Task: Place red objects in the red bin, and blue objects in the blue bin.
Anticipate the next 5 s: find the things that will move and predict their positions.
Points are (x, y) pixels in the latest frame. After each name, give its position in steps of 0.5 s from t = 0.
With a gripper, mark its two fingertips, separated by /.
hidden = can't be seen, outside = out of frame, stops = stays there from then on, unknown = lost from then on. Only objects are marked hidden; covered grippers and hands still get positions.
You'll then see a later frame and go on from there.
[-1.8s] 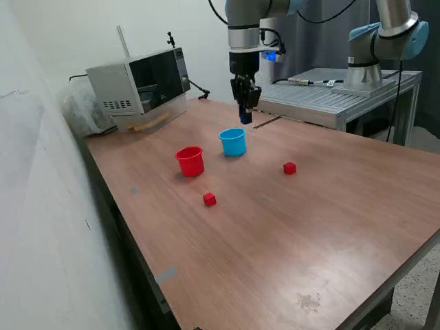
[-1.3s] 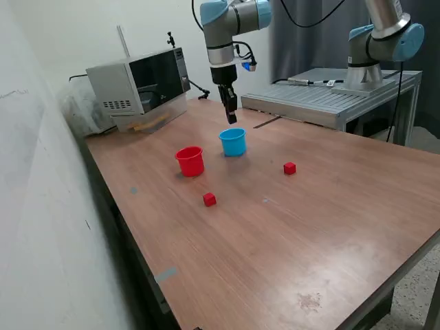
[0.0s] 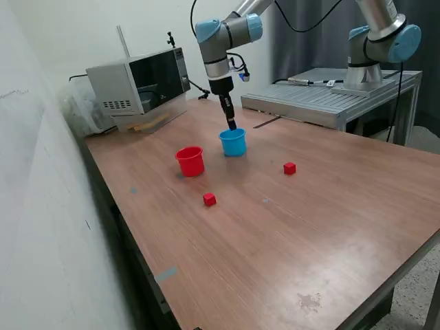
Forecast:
gripper: (232, 124)/(232, 124) (230, 113)/(235, 123) (256, 88)/(271, 94) (285, 83)/(309, 87) (282, 127)/(303, 134) (276, 146)/(295, 155) (280, 148)/(299, 157) (282, 149)/(302, 158) (282, 153)/(302, 162) (282, 157)/(301, 166) (291, 166)/(291, 166)

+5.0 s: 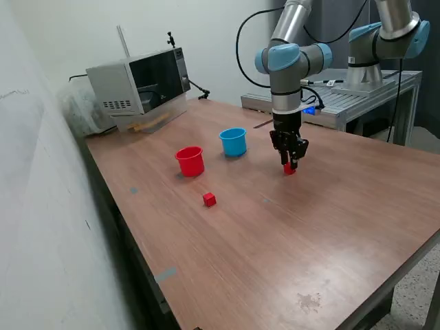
red cube: (289, 168) (289, 168) (273, 136) (251, 114) (209, 131) (197, 134) (194, 133) (192, 133) hidden hidden hidden
gripper: (291, 166)/(291, 166) (291, 166)/(291, 166) (285, 132)/(285, 132) (252, 112)/(252, 112) (207, 133)/(207, 133) (190, 128)/(190, 128) (194, 131)/(194, 131) (192, 131)/(192, 131) (191, 130)/(191, 130) (190, 121)/(193, 130) (211, 105)/(223, 112)

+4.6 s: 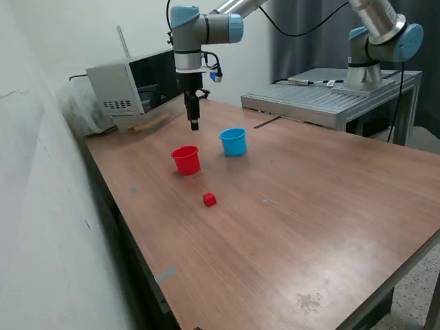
red cube: (210, 199) (210, 199) (210, 199) (210, 199) (210, 199) (210, 199) (210, 199) (210, 199) (210, 199) (209, 199) (207, 190)
gripper: (192, 120)/(195, 129) (220, 100)/(235, 106) (246, 98)/(272, 102) (225, 137)/(244, 147) (229, 169)/(245, 183) (221, 177)/(236, 191) (205, 179)/(218, 194) (199, 181)/(210, 197) (202, 186)/(214, 201) (208, 198)/(208, 198) (209, 197)/(209, 197)

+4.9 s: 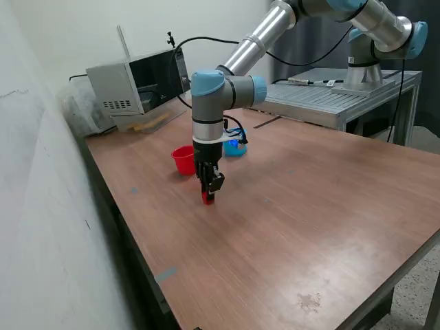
red cube: (208, 198) (207, 158) (190, 124) (181, 122) (177, 131) hidden hidden hidden hidden hidden hidden
gripper: (209, 198)/(209, 198) (208, 156)/(208, 156) (190, 117)/(190, 117) (180, 120)/(180, 120) (177, 132)/(177, 132) (177, 134)/(177, 134) (175, 130)/(175, 130) (173, 119)/(179, 130) (193, 78)/(204, 86) outside outside

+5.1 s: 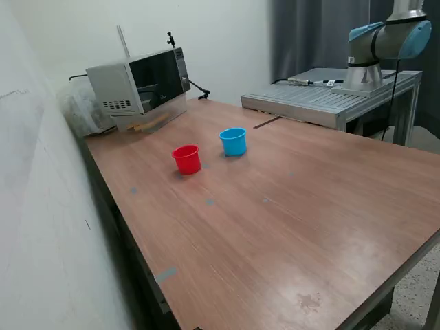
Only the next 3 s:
gripper: outside outside (328, 4)/outside stops

